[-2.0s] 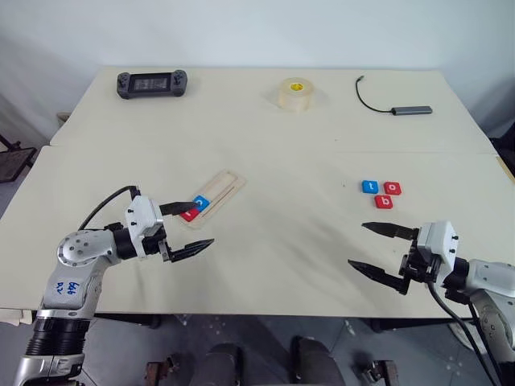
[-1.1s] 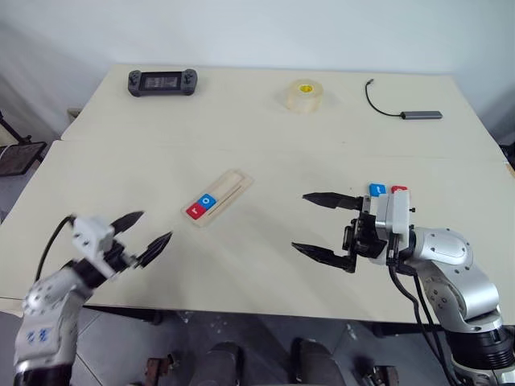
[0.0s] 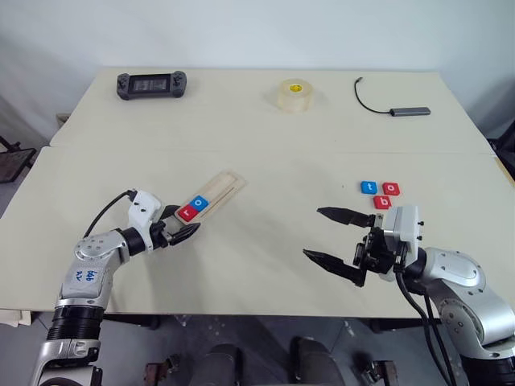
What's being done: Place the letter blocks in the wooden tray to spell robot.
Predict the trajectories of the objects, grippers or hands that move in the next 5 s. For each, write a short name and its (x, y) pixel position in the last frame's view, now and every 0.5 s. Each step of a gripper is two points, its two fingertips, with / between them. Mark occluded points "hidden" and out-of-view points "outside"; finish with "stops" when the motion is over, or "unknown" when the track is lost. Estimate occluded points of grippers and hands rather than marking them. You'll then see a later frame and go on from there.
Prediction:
wooden tray: (210, 199) (293, 233) (321, 245) (320, 245) (319, 245) (321, 245) (316, 244) stops
red letter r block: (188, 213) (259, 236) (287, 239) (287, 238) (286, 238) (287, 239) (284, 238) stops
blue letter o block: (199, 203) (275, 232) (304, 240) (304, 240) (303, 240) (304, 240) (300, 239) stops
red letter b block: (382, 202) (398, 207) (387, 203) (387, 203) (386, 203) (388, 203) (383, 201) (380, 207) (380, 225) (379, 242) (378, 249)
red letter o block: (391, 188) (407, 195) (396, 190) (396, 190) (396, 190) (398, 190) (392, 187) stops
blue letter t block: (369, 187) (384, 192) (373, 188) (373, 188) (373, 188) (375, 188) (369, 186) stops
left gripper: (181, 207)/(200, 224) (258, 224)/(265, 253) (289, 227)/(288, 257) (243, 215)/(247, 249) (232, 209)/(238, 245) (235, 210)/(241, 249) (235, 208)/(244, 247) (239, 206)/(247, 245) (241, 207)/(248, 246) (244, 207)/(250, 247) (246, 212)/(250, 253)
right gripper: (316, 210)/(303, 250) (363, 236)/(344, 271) (395, 257)/(369, 289) (461, 273)/(420, 289) (449, 220)/(414, 230) (407, 200)/(385, 206) (394, 197)/(373, 201) (388, 202)/(368, 209) (389, 220)/(371, 234) (389, 237)/(375, 260) (387, 243)/(380, 267)

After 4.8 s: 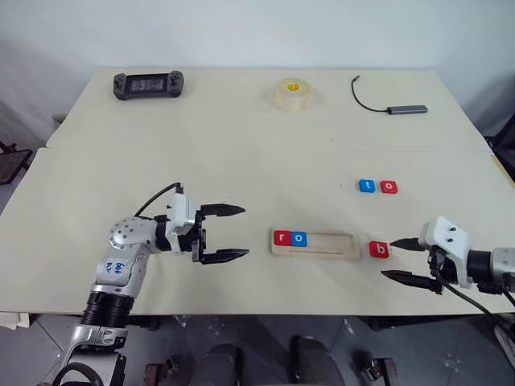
red letter b block: (379, 249) (377, 248) (367, 243) (336, 238) (320, 239) stops
left gripper: (245, 211)/(249, 251) (247, 215)/(251, 256) (246, 216)/(249, 257) (240, 218)/(245, 257) (236, 220)/(243, 259) (237, 221)/(244, 260) (239, 218)/(246, 256) (239, 213)/(248, 250) (240, 208)/(251, 243) (241, 205)/(252, 241) (242, 203)/(253, 240)
right gripper: (389, 244)/(381, 272) (383, 241)/(379, 260) (371, 235)/(370, 253) (340, 231)/(339, 248) (323, 229)/(323, 249) (343, 225)/(339, 254) (371, 214)/(359, 242) (392, 200)/(374, 218) (413, 187)/(389, 195) (406, 184)/(384, 189) (402, 185)/(383, 188)

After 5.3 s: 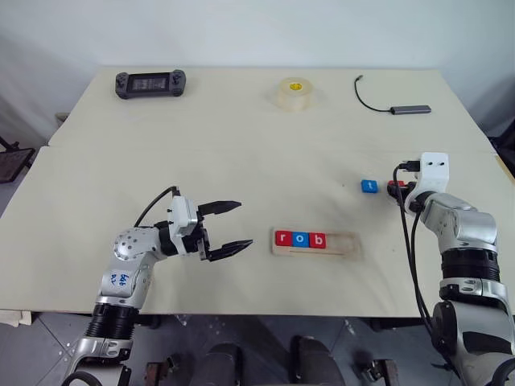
red letter o block: (396, 187) (394, 208) (391, 235) (388, 244) (385, 242) (369, 238) (340, 242) stops
right gripper: (404, 186)/(388, 187) (408, 199)/(387, 207) (411, 216)/(385, 230) (402, 225)/(387, 251) (385, 229)/(378, 252) (368, 231)/(364, 248) (338, 234)/(336, 252) (341, 232)/(339, 250) (357, 230)/(352, 252) (351, 237)/(350, 240) (349, 234)/(348, 236)

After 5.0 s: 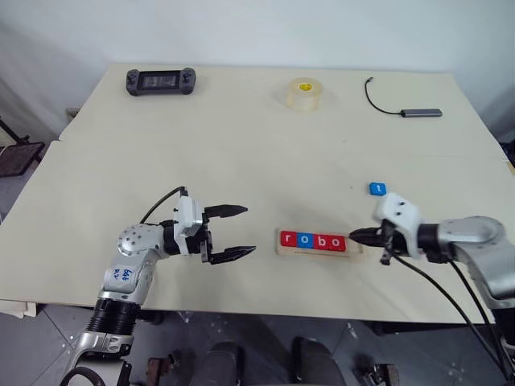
blue letter t block: (377, 189) (373, 188) (366, 186) (367, 186) (369, 186) (403, 243) (398, 248) (392, 254) (392, 254) (385, 251) (372, 248)
right gripper: (349, 234)/(348, 236) (400, 212)/(381, 223) (441, 193)/(402, 207) (391, 181)/(366, 187) (378, 184)/(359, 186) (398, 219)/(380, 221) (404, 242)/(386, 255) (396, 244)/(383, 274) (390, 239)/(389, 269) (385, 243)/(385, 261) (373, 236)/(373, 260)

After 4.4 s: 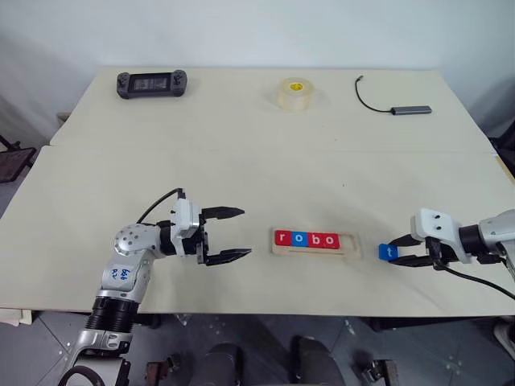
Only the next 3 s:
blue letter t block: (388, 252) (375, 248) (361, 245) (351, 242) (349, 242) stops
left gripper: (245, 211)/(252, 250) (245, 211)/(252, 250) (245, 211)/(253, 249) (245, 211)/(253, 249) (246, 210)/(254, 247) (243, 211)/(251, 249) (218, 222)/(228, 257)
right gripper: (388, 244)/(388, 261) (375, 237)/(375, 260) (363, 230)/(363, 259) (363, 225)/(361, 257) (360, 240)/(359, 242) (361, 240)/(361, 243) (360, 245)/(354, 279)

